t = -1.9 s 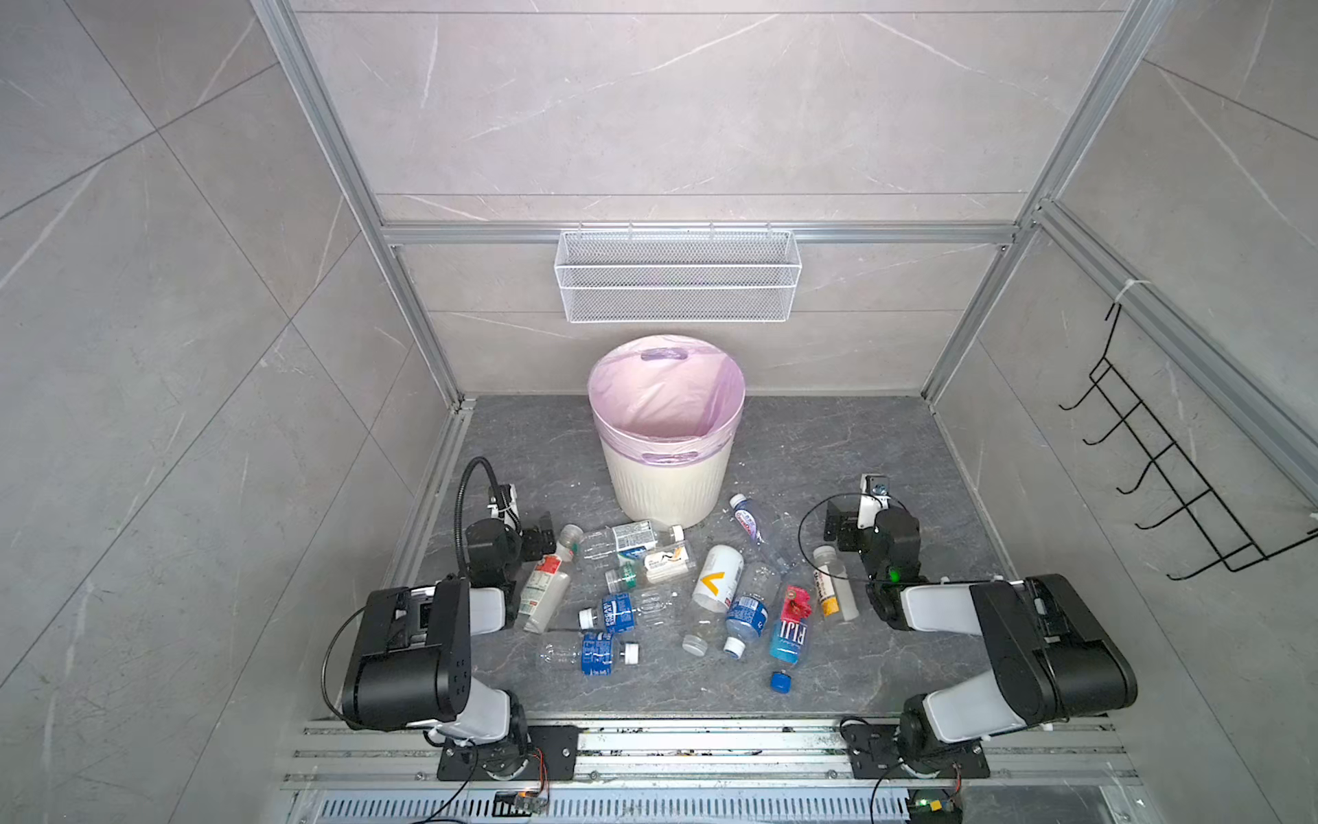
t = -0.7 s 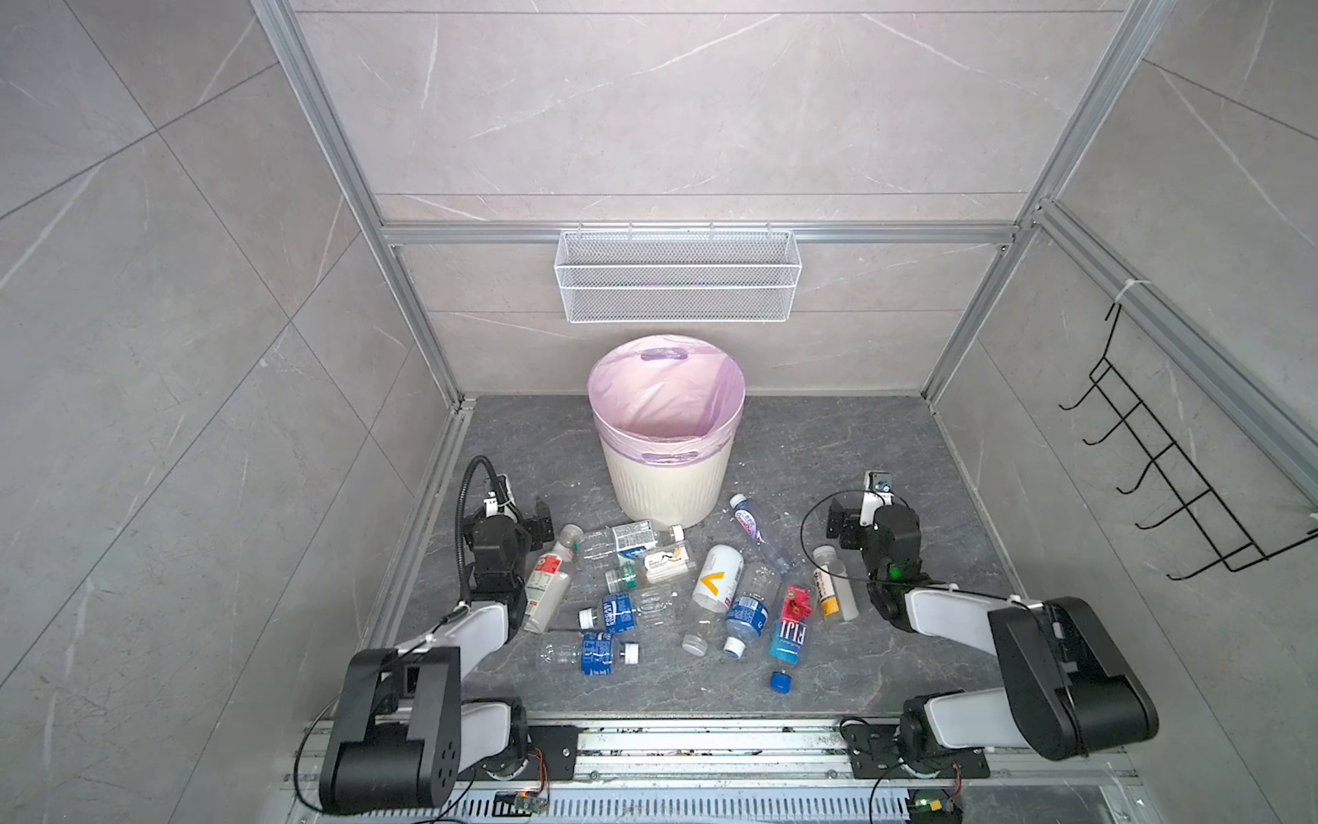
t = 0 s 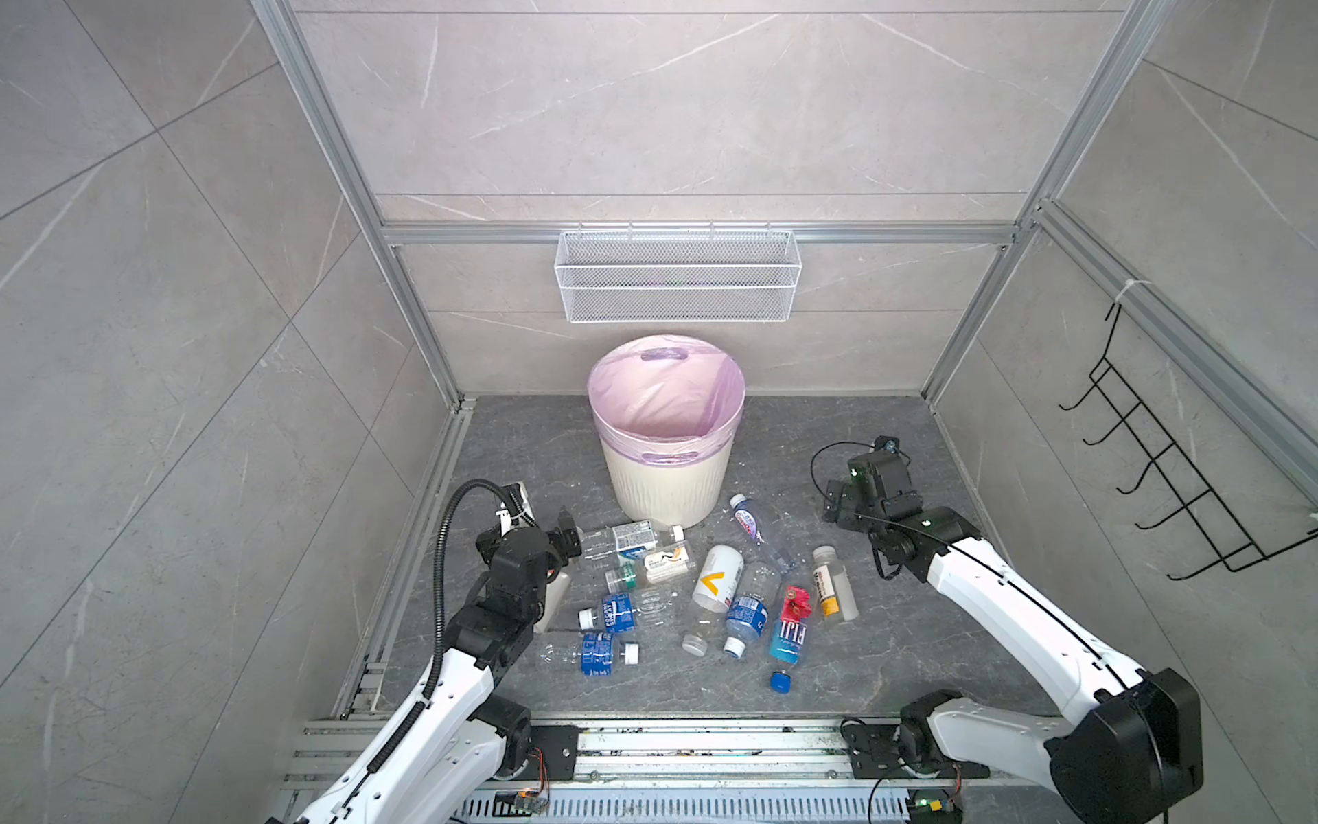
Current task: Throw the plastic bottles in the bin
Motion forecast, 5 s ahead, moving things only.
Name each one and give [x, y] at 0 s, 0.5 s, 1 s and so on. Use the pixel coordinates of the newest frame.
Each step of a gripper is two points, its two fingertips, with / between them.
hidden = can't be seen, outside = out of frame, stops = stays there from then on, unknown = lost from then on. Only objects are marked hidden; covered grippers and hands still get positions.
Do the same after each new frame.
clear bottle with red and white label: [550, 583] [550, 583] [550, 583] [550, 583] [551, 581] [550, 582] [548, 583] [540, 579] [531, 566] [550, 556] [545, 516]
left gripper: [517, 513]/[566, 509] [532, 548]/[578, 547] [540, 556]/[587, 558] [533, 567]/[580, 569] [532, 571]/[579, 573] [530, 574]/[576, 576] [528, 578]/[571, 578] [521, 577]/[564, 577] [511, 575]/[554, 571] [523, 562]/[566, 554] [520, 526]/[564, 517]
right gripper: [824, 505]/[859, 505] [816, 547]/[854, 547] [811, 562]/[851, 562] [813, 563]/[851, 563] [813, 564]/[851, 564] [812, 563]/[851, 563] [808, 561]/[847, 561] stops

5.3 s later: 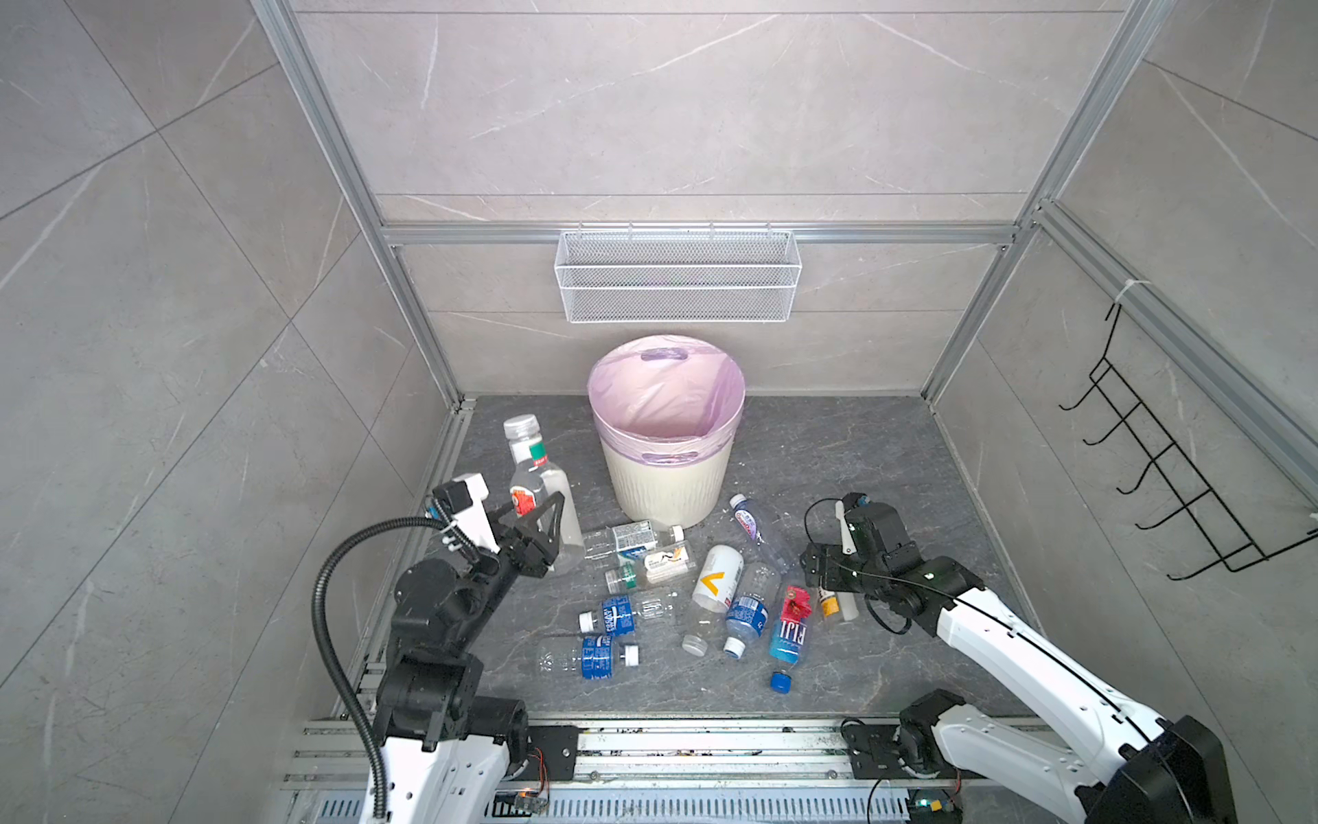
clear bottle with red and white label: [542, 492] [626, 325] [667, 431] hidden hidden hidden hidden hidden hidden hidden hidden
left gripper: [519, 505]/[562, 494] [620, 321]/[651, 313] [609, 340]/[643, 337] [578, 426]/[617, 419] [568, 507]/[604, 501] [574, 539]/[609, 534] [580, 562]/[613, 558] stops
right gripper: [801, 558]/[840, 558] [801, 554]/[838, 554] [803, 548]/[838, 548] [801, 551]/[838, 551] [799, 558]/[839, 558] [802, 567]/[843, 565] [807, 575]/[850, 573] [816, 580]/[858, 578] [821, 583]/[861, 582] stops

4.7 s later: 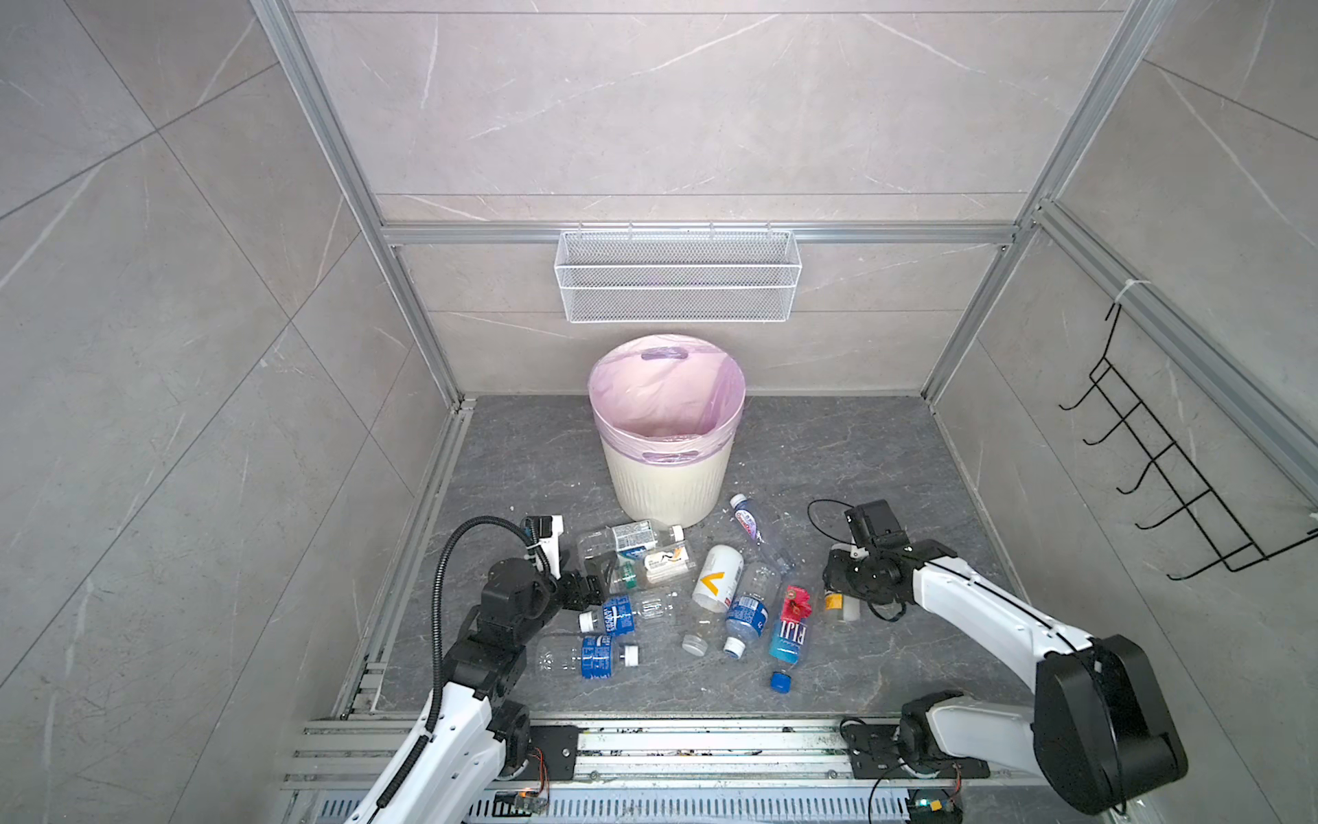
clear bottle with orange label: [842, 583] [846, 581] [838, 561] [828, 528] [765, 443] [663, 381] hidden hidden hidden hidden hidden
right gripper: [826, 581]/[861, 581] [828, 577]/[863, 579] [820, 555]/[855, 557] [805, 518]/[845, 522] [743, 432]/[783, 433] [678, 332]/[703, 328] [715, 370]/[744, 369] [744, 427]/[774, 427] [769, 493]/[799, 494] [792, 555]/[821, 557] [776, 556]/[811, 554]

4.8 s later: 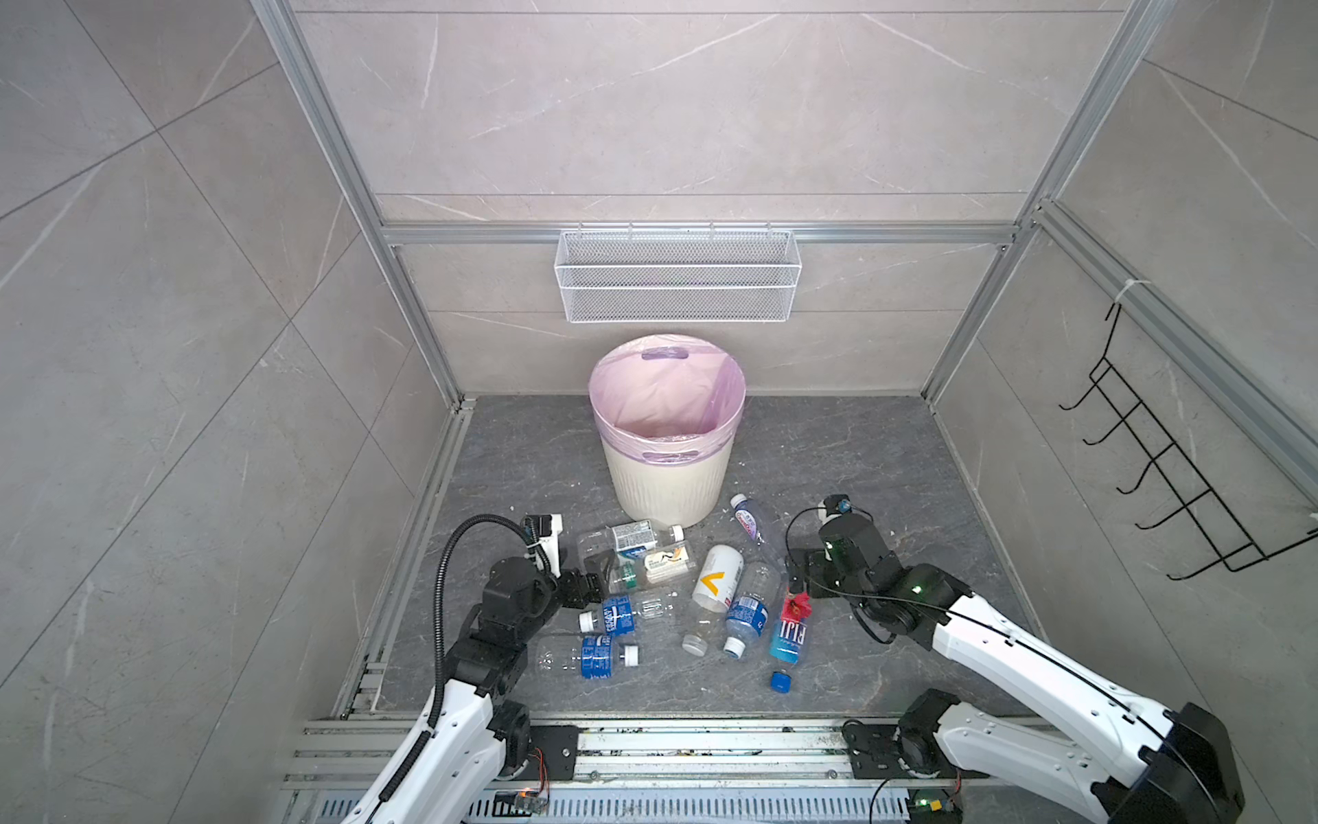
clear bottle with purple label: [760, 534] [760, 534] [760, 534] [761, 534] [764, 532] [768, 531] [771, 530] [783, 521] [793, 513] [793, 515] [788, 501]
right gripper: [785, 564]/[820, 564] [759, 539]/[793, 534] [743, 530]/[778, 520] [743, 533]/[779, 522] [749, 534]/[782, 524] [753, 534]/[784, 525] [755, 534]/[786, 525] [767, 528]/[797, 522] [777, 524]/[808, 520] [777, 528]/[809, 526] [767, 515]/[804, 515]

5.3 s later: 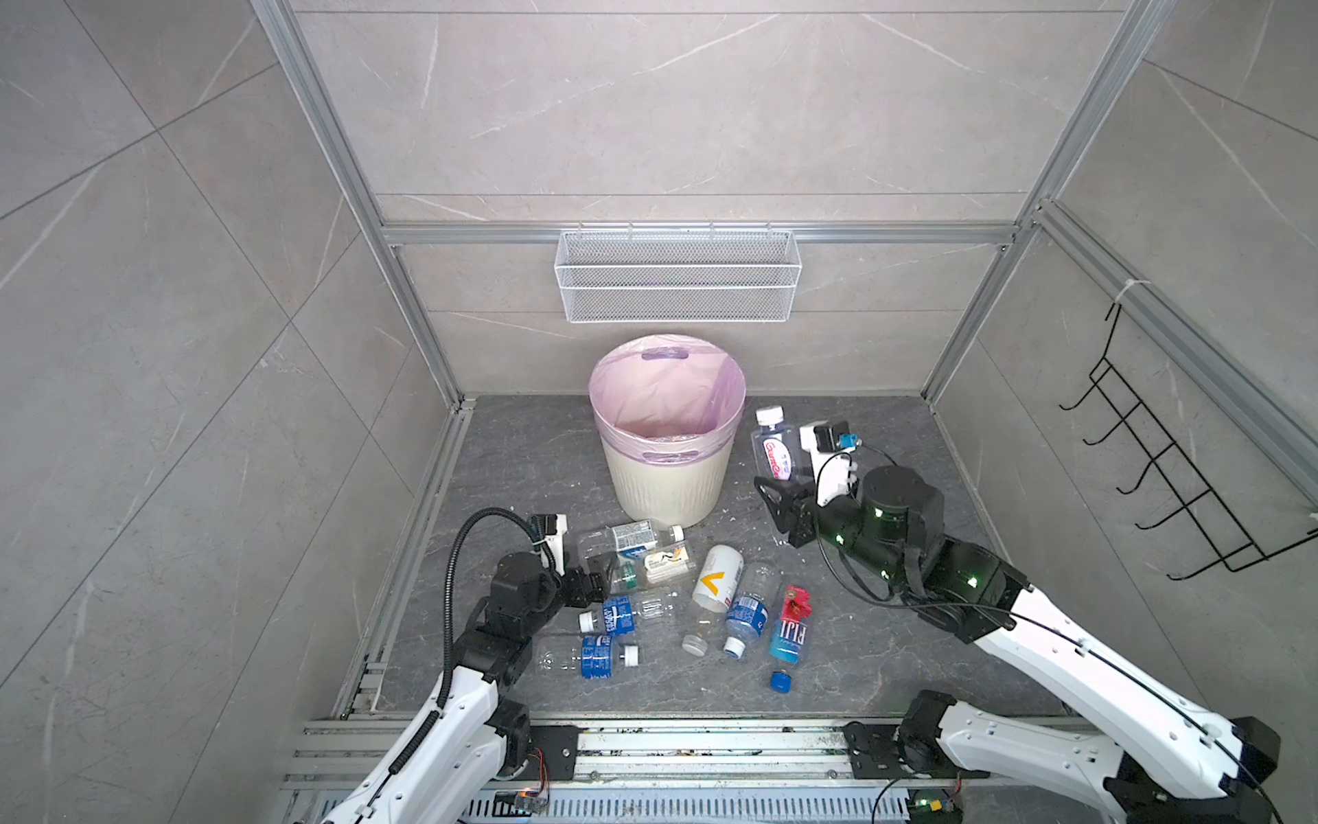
clear bottle with purple label: [781, 468] [713, 367] hidden hidden hidden hidden hidden hidden hidden hidden hidden
left gripper: [587, 564]/[620, 560] [587, 564]/[620, 560] [587, 564]/[620, 560] [586, 564]/[619, 560] [586, 565]/[619, 561] [596, 571]/[627, 567] [602, 577]/[631, 573] [607, 579]/[636, 575] [611, 569]/[638, 567] [623, 566]/[652, 570] [655, 577]/[684, 586]
right gripper: [754, 482]/[795, 484] [680, 374]/[715, 373] [655, 346]/[686, 344] [710, 400]/[741, 400] [760, 472]/[791, 472] [788, 529]/[819, 529] [799, 551]/[830, 553] stops

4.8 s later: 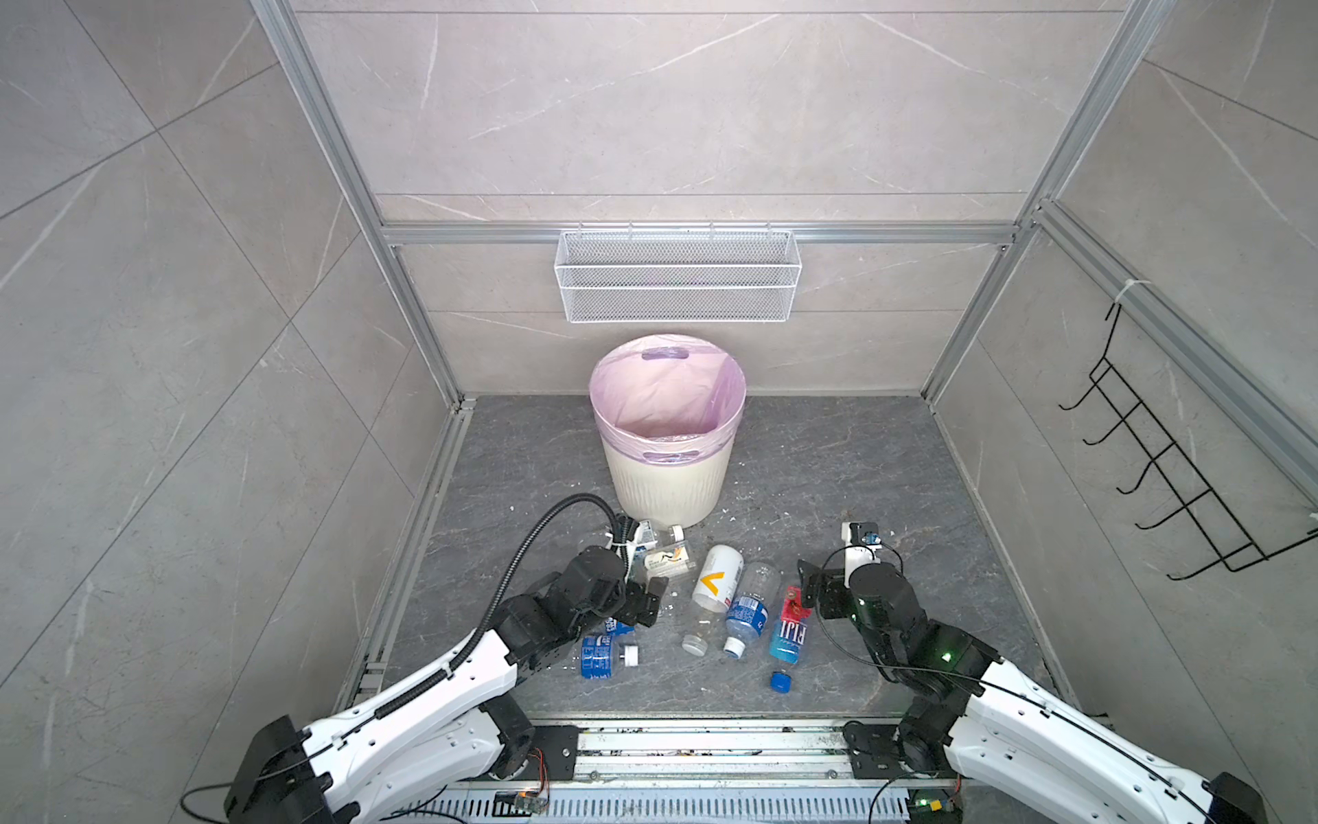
white bottle with yellow V: [713, 593] [713, 593] [713, 593] [713, 593] [713, 593] [713, 593] [713, 593] [713, 593] [713, 593] [714, 584] [688, 574]
left gripper: [638, 573]/[667, 581] [688, 587]/[717, 595] [700, 589]/[739, 597] [697, 589]/[739, 599] [696, 590]/[739, 600] [696, 591]/[739, 601] [694, 591]/[739, 603] [694, 591]/[738, 605] [694, 591]/[734, 606] [696, 584]/[733, 597] [667, 578]/[703, 588]

